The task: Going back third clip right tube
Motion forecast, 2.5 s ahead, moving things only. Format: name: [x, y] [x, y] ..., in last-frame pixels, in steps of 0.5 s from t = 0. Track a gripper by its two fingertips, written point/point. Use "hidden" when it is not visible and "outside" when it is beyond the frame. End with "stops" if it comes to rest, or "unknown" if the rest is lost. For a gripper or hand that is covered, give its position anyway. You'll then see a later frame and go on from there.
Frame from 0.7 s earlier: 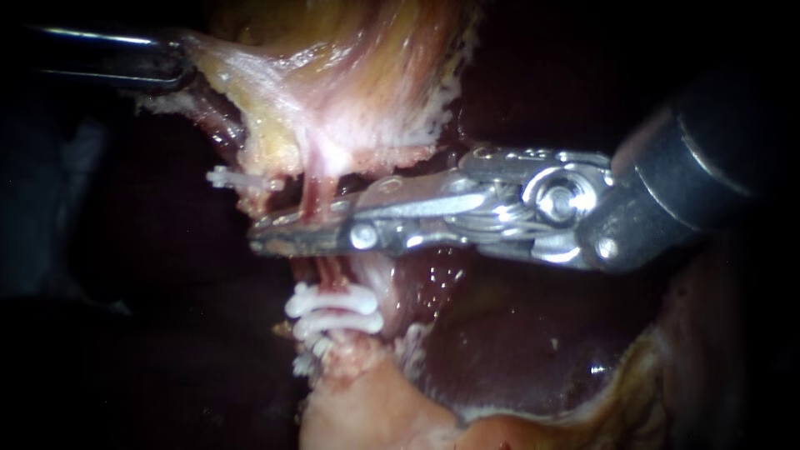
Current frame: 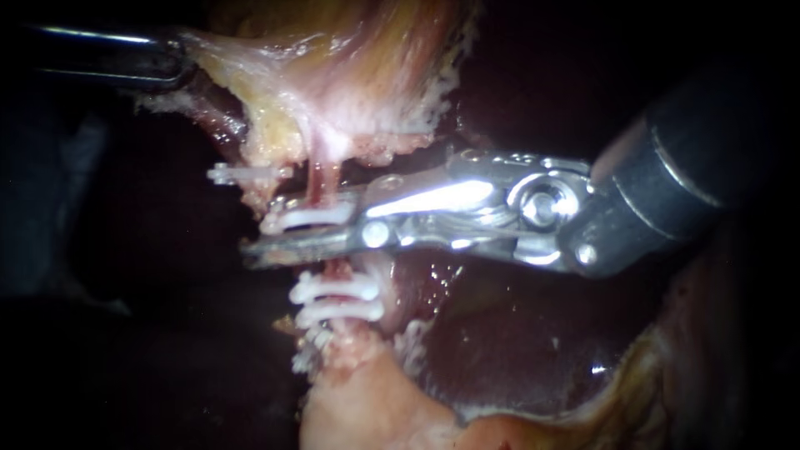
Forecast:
white surgical clip: [308, 219] [320, 205] [324, 199] [324, 199] [341, 202] [363, 208]
yellowish gallbladder: [328, 70] [328, 66] [328, 65] [328, 65] [343, 67] [359, 71]
left gripper: [192, 49]/[185, 79] [192, 49]/[184, 79] [191, 49]/[183, 79] [191, 49]/[183, 79] [217, 55]/[209, 83] [253, 64]/[245, 94]
right gripper: [269, 210]/[245, 257] [288, 190]/[269, 241] [366, 189]/[357, 255] [454, 201]/[454, 281] [482, 206]/[485, 289] [482, 206]/[484, 289]

